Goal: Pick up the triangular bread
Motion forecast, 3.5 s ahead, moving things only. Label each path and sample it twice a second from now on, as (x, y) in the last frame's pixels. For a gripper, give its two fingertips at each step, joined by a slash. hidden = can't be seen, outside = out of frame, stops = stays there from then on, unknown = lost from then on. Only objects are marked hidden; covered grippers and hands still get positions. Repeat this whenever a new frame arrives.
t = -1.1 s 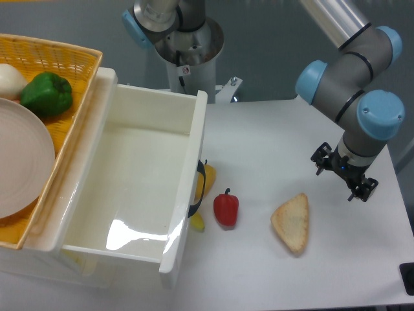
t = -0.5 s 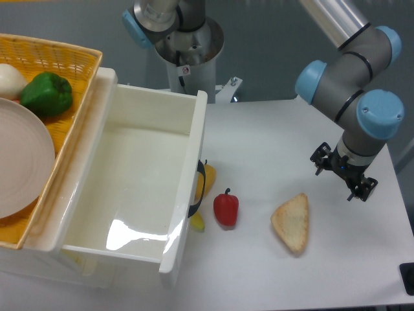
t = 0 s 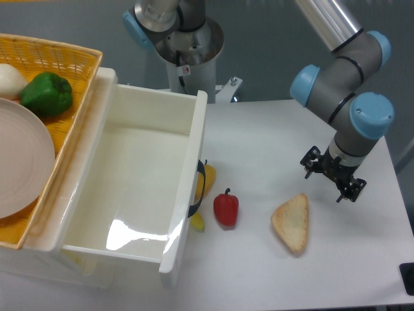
triangular bread slice: (292, 223) (292, 223) (292, 223) (294, 225) (303, 227) (318, 226) (332, 215) (340, 209)
gripper: (338, 199)/(309, 177) (329, 199)/(299, 182) (318, 203)/(289, 185) (310, 209)/(291, 197) (311, 207)/(307, 205) (329, 206)/(326, 205) (338, 198)/(338, 198) (368, 187)/(367, 186)

